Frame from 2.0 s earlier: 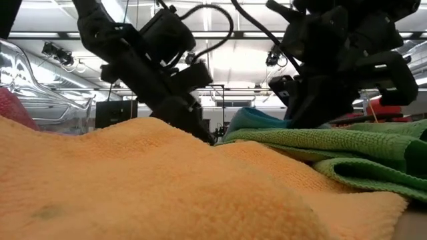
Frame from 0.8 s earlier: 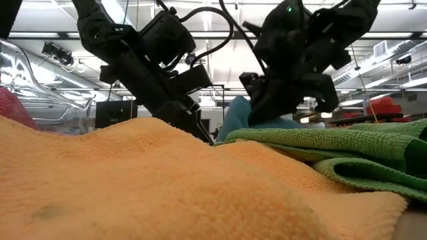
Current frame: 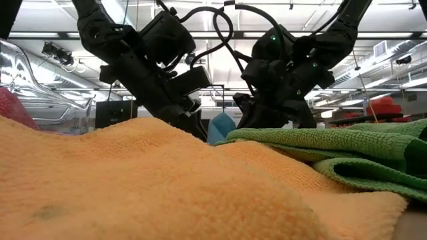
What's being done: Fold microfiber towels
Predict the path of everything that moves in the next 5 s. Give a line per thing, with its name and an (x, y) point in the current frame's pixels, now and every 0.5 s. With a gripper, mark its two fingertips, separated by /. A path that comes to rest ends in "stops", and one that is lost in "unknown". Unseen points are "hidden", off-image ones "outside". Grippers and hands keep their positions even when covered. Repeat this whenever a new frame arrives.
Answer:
robot's left gripper: (215, 151)/(214, 153) (210, 156)/(209, 158) (208, 158)/(207, 160) (203, 161)/(202, 163) (203, 161)/(201, 163) (202, 124)/(200, 125) (211, 121)/(211, 121) (233, 143)/(234, 145) (212, 158)/(219, 161) (211, 157)/(216, 160) (210, 157)/(215, 161)
robot's right gripper: (234, 143)/(232, 142) (236, 145)/(228, 140) (232, 105)/(223, 105) (229, 131)/(218, 132) (248, 157)/(240, 155) (247, 157)/(240, 155) (236, 141)/(231, 140) (260, 108)/(254, 109) (262, 111)/(256, 112) (258, 120)/(249, 121) (243, 159)/(237, 157)

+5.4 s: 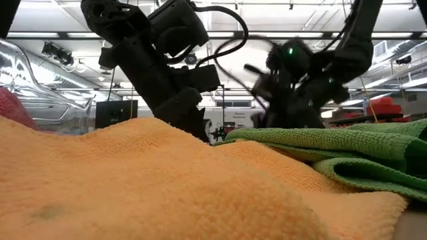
robot's left gripper: (209, 159)/(213, 162) (214, 138)/(216, 140) (198, 131)/(181, 144) (197, 140)/(174, 163) (203, 145)/(178, 167) (193, 159)/(185, 167) (189, 163)/(189, 163) (185, 163)/(185, 163) (185, 162)/(185, 162) (183, 163)/(182, 164) (182, 163)/(180, 166)
robot's right gripper: (245, 152)/(240, 151) (249, 125)/(240, 125) (250, 129)/(241, 128) (247, 126)/(239, 125) (247, 125)/(239, 125) (248, 123)/(239, 123) (254, 121)/(242, 118) (254, 139)/(241, 129) (252, 158)/(236, 142) (234, 167)/(219, 149) (233, 166)/(227, 160)

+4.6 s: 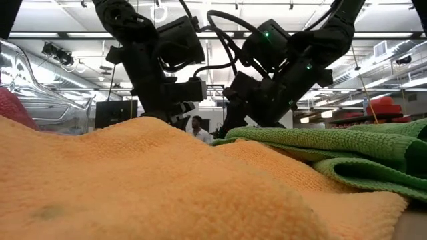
robot's left gripper: (182, 163)/(182, 164) (181, 163)/(178, 166) (176, 140)/(171, 144) (187, 127)/(179, 140) (193, 138)/(185, 152) (193, 138)/(189, 154) (194, 151)/(193, 167) (191, 162)/(191, 163) (193, 164)/(194, 165) (194, 164)/(194, 165) (197, 163)/(197, 163)
robot's right gripper: (234, 168)/(220, 151) (232, 166)/(229, 162) (234, 161)/(231, 159) (235, 152)/(233, 151) (237, 149)/(234, 148) (236, 144)/(233, 144) (235, 141)/(232, 141) (233, 140)/(230, 141) (236, 137)/(221, 129) (233, 140)/(220, 125) (232, 167)/(220, 149)

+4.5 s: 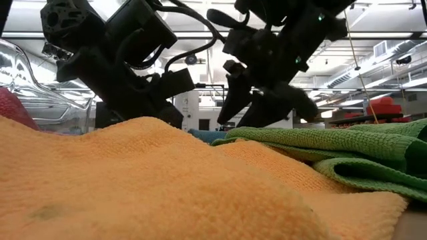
blue microfiber towel: (228, 143) (229, 144) (230, 144) hidden (264, 140) (273, 135) (261, 136) (255, 135) (248, 134) (244, 133) (239, 136)
robot's left gripper: (194, 164)/(194, 165) (197, 163)/(197, 163) (197, 164)/(197, 164) (190, 145)/(188, 155) (194, 141)/(193, 150) (196, 141)/(197, 147) (201, 137)/(202, 142) (195, 142)/(196, 147) (196, 141)/(197, 146) (203, 145)/(202, 148) (202, 146)/(200, 149)
robot's right gripper: (233, 140)/(220, 125) (232, 167)/(220, 149) (231, 163)/(226, 155) (241, 161)/(239, 159) (280, 153)/(275, 151) (276, 144)/(272, 143) (264, 150)/(260, 150) (254, 147)/(250, 147) (247, 144)/(242, 144) (246, 143)/(236, 144) (239, 142)/(226, 142)

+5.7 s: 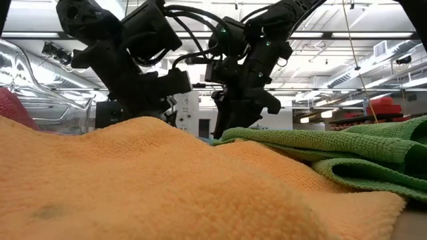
robot's left gripper: (185, 156)/(183, 159) (182, 148)/(182, 152) (191, 146)/(191, 150) (190, 155)/(190, 157) (184, 146)/(184, 148) (185, 148)/(184, 149) (185, 150)/(184, 151) (209, 143)/(209, 143) (201, 157)/(201, 158) (210, 150)/(211, 154) (196, 144)/(193, 149)
robot's right gripper: (225, 142)/(217, 138) (231, 130)/(222, 128) (239, 134)/(230, 132) (234, 131)/(226, 130) (244, 135)/(235, 132) (259, 136)/(251, 135) (287, 140)/(278, 139) (279, 150)/(270, 148) (287, 143)/(279, 141) (278, 129)/(271, 129) (244, 119)/(234, 116)

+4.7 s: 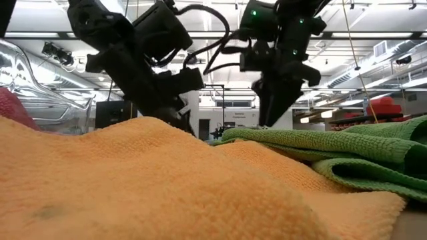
blue microfiber towel: (240, 148) (240, 148) (240, 148) (240, 148) (250, 143) (259, 137) (268, 132) (275, 121) (268, 133) hidden hidden
robot's left gripper: (201, 152)/(200, 158) (194, 142)/(192, 148) (191, 145)/(189, 150) (191, 145)/(190, 150) (191, 145)/(190, 149) stops
robot's right gripper: (268, 125)/(261, 125) (246, 127)/(234, 119) (258, 158)/(240, 140) (258, 164)/(242, 145) (255, 161)/(249, 154) (248, 150)/(245, 148) (274, 133)/(270, 134) (274, 119)/(271, 121) (265, 135)/(264, 137) (264, 153)/(260, 154) (265, 140)/(258, 143)

